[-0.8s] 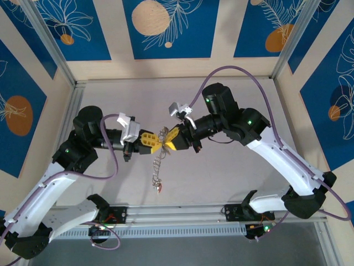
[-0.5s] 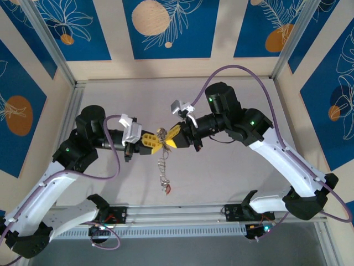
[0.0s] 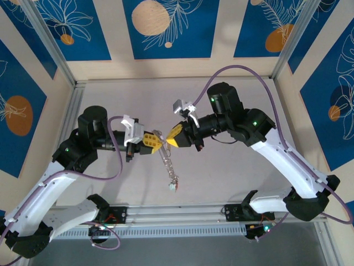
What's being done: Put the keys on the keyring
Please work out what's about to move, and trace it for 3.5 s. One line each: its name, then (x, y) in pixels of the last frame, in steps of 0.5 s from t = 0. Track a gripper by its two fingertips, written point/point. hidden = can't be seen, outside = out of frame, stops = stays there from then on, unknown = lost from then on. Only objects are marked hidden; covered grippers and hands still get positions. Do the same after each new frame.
metal keyring plate with keys: (166, 157) (168, 156) (168, 157) (171, 158) (175, 160) stops
robot's left gripper: (162, 144)/(162, 145) (164, 140)/(164, 142) (155, 142)/(159, 152) (151, 138)/(158, 146) (153, 133)/(163, 142) (125, 126)/(144, 129) (99, 126)/(119, 126) (102, 128)/(121, 128)
robot's right gripper: (168, 140)/(168, 140) (168, 136)/(168, 135) (172, 141)/(172, 141) (170, 144)/(171, 144) (183, 145)/(188, 144) (213, 125)/(232, 124) (230, 128)/(248, 131) (225, 125)/(242, 126)

